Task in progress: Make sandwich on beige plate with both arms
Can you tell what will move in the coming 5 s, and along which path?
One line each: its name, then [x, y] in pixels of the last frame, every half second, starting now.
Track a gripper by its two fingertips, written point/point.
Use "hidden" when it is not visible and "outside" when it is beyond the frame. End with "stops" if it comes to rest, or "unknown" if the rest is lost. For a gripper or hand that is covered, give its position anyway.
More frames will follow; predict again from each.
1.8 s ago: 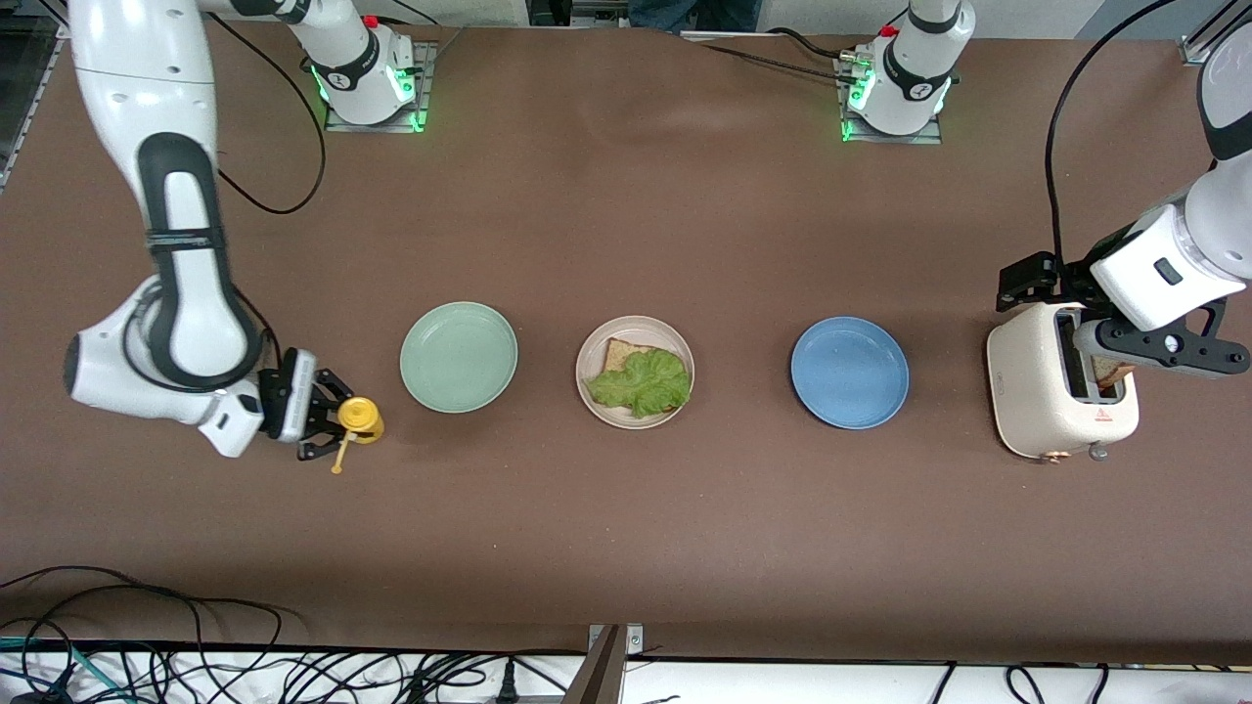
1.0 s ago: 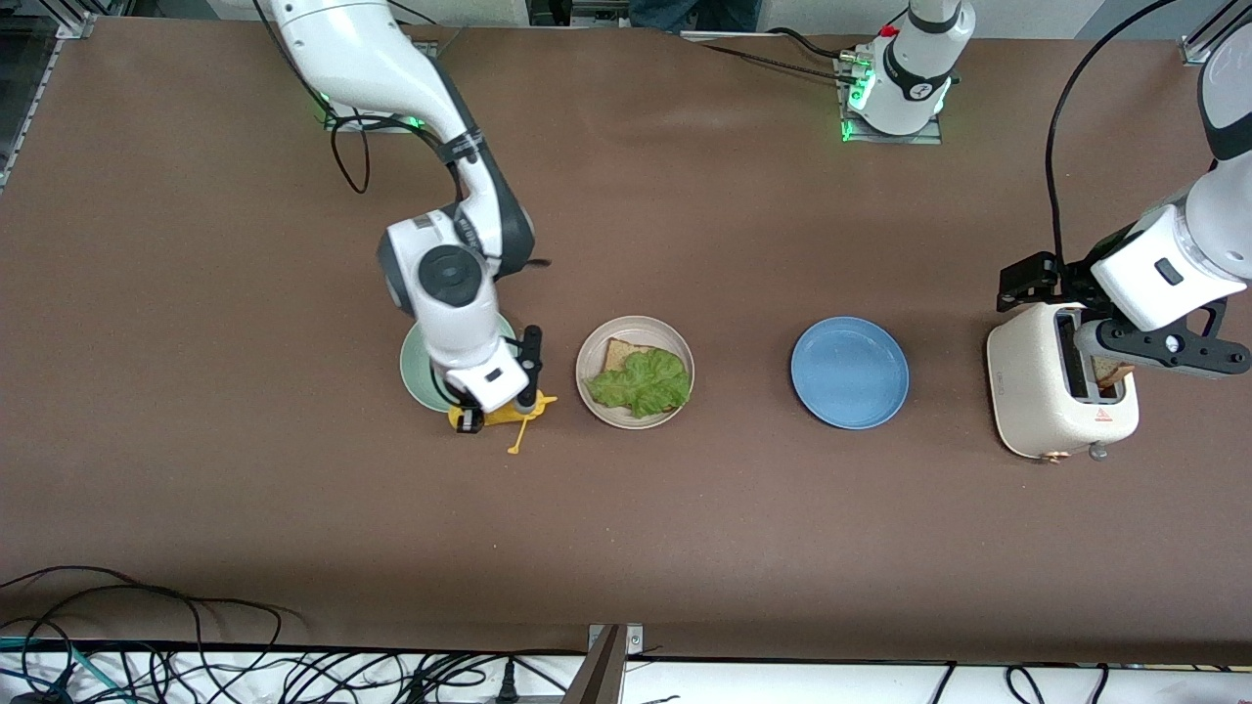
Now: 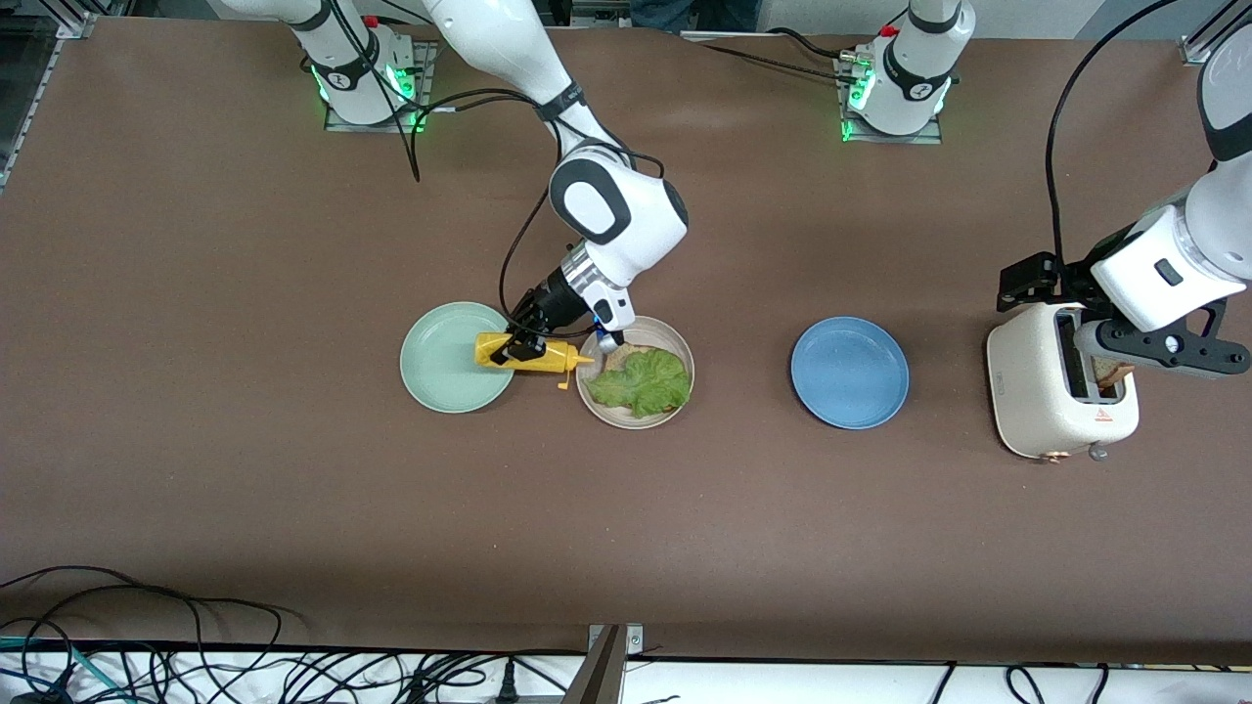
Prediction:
yellow mustard bottle: [530, 354] [509, 364] [474, 373] [406, 389] [357, 399] [316, 376] [262, 344] [249, 323] [263, 322] stops
robot's right gripper: [493, 360]/[494, 350] [487, 366]/[487, 356] [437, 379]/[441, 366] [374, 387]/[382, 373] [328, 390]/[335, 375] [315, 370]/[320, 356] [260, 340]/[263, 326] [271, 332]/[273, 318] [284, 331]/[286, 318] [287, 335]/[289, 322] [286, 344]/[290, 319]

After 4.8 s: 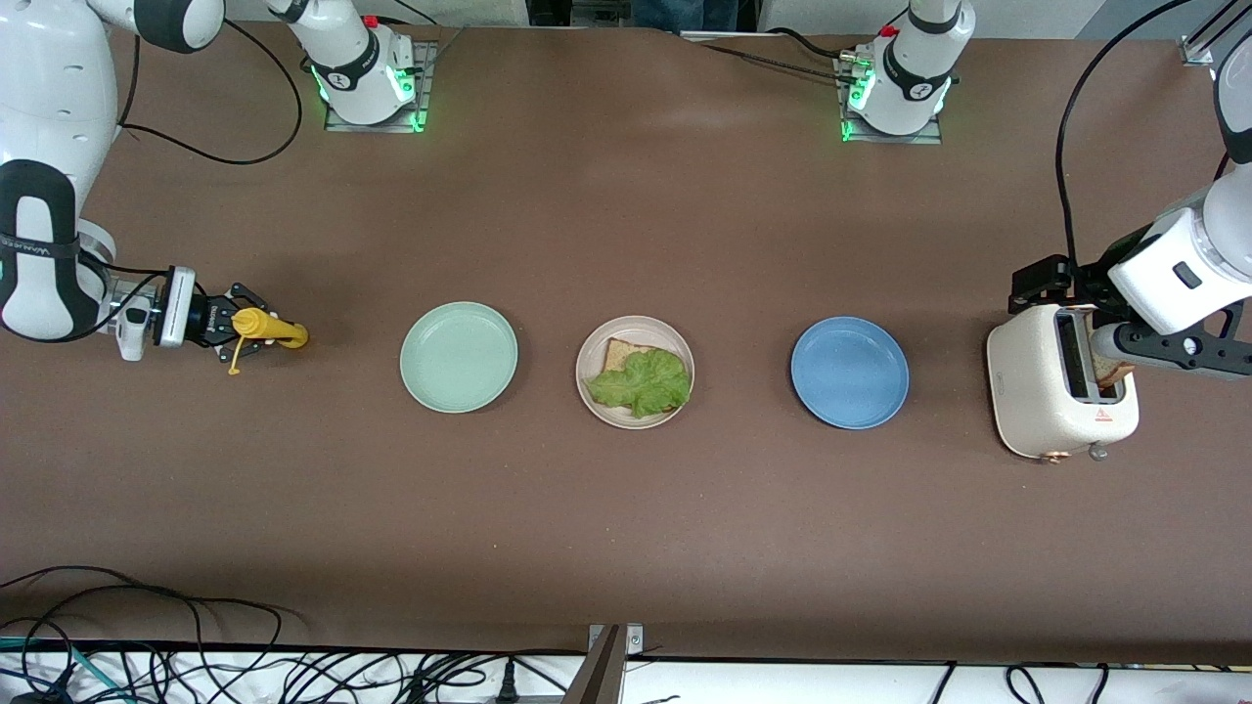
robot's left gripper: [1014, 304]/[1092, 319] [1015, 304]/[1092, 319] [1015, 304]/[1092, 319] [1015, 304]/[1092, 319] [1015, 304]/[1092, 319] [1015, 304]/[1092, 319] [1014, 304]/[1092, 319] [1015, 304]/[1092, 319] [1032, 307]/[1109, 319] [1116, 335]/[1188, 333] [1116, 352]/[1181, 351]
robot's right gripper: [289, 335]/[291, 324] [277, 353]/[284, 311] [232, 359]/[243, 314] [154, 377]/[168, 328] [121, 390]/[147, 345] [91, 367]/[130, 326] [60, 340]/[117, 310] [95, 299]/[167, 290] [137, 295]/[214, 296] [148, 310]/[221, 312] [114, 324]/[189, 328]

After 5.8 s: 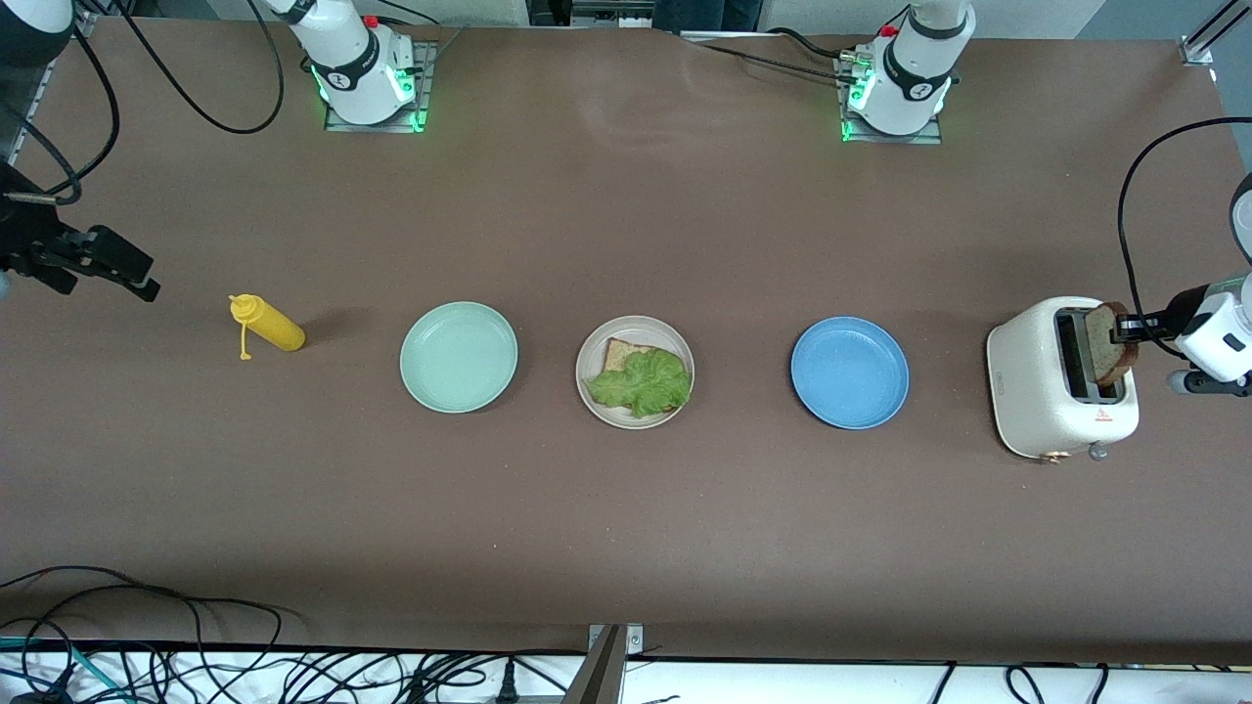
toasted bread slice: [1109, 342] [1071, 329] [1034, 315] [989, 305] [868, 330] [748, 354] [660, 367] [633, 365] stops
robot's left gripper: [1114, 335]/[1129, 335] [1125, 335]/[1131, 335] [1155, 284]/[1162, 284] [1004, 277]/[1010, 279] [836, 307]/[842, 308] [740, 346]/[744, 347] [675, 353]/[679, 354] [653, 355]/[655, 357] [647, 357]/[659, 368] [662, 357]/[685, 382] [710, 353]/[745, 380]
robot's right gripper: [72, 289]/[149, 296] [95, 300]/[171, 306] [71, 258]/[144, 265] [66, 211]/[139, 218] [35, 158]/[110, 165] [47, 136]/[122, 142] [95, 139]/[173, 138] [128, 146]/[204, 139] [107, 180]/[184, 173] [90, 199]/[168, 191] [86, 205]/[163, 198]

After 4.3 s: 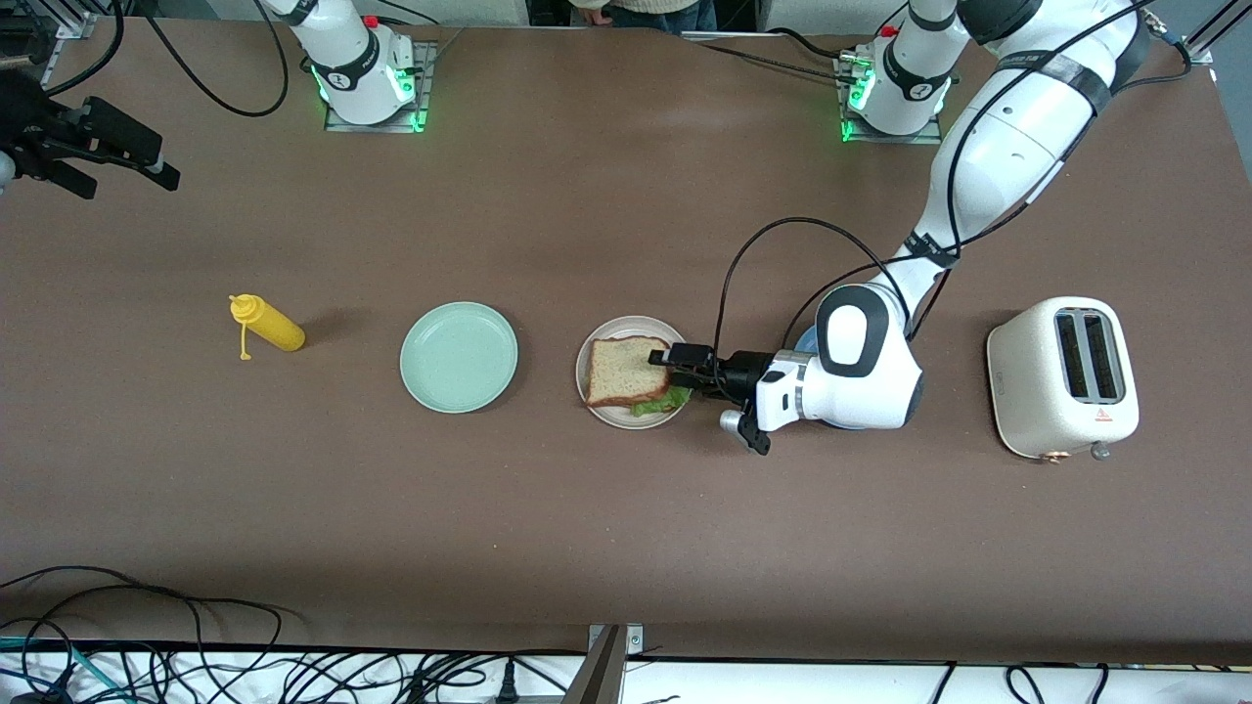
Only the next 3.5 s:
robot's left gripper: [652, 357]/[672, 377] [687, 358]/[714, 385] [762, 346]/[804, 374] [893, 313]/[958, 333] [984, 258]/[1062, 265] [999, 231]/[1079, 235] [1005, 217]/[1083, 219] [1010, 219]/[1088, 221]
robot's right gripper: [93, 193]/[170, 185] [91, 204]/[168, 197] [87, 209]/[164, 203] [106, 230]/[181, 224] [70, 231]/[149, 231] [88, 241]/[165, 243] [86, 251]/[164, 253] [86, 261]/[165, 262]

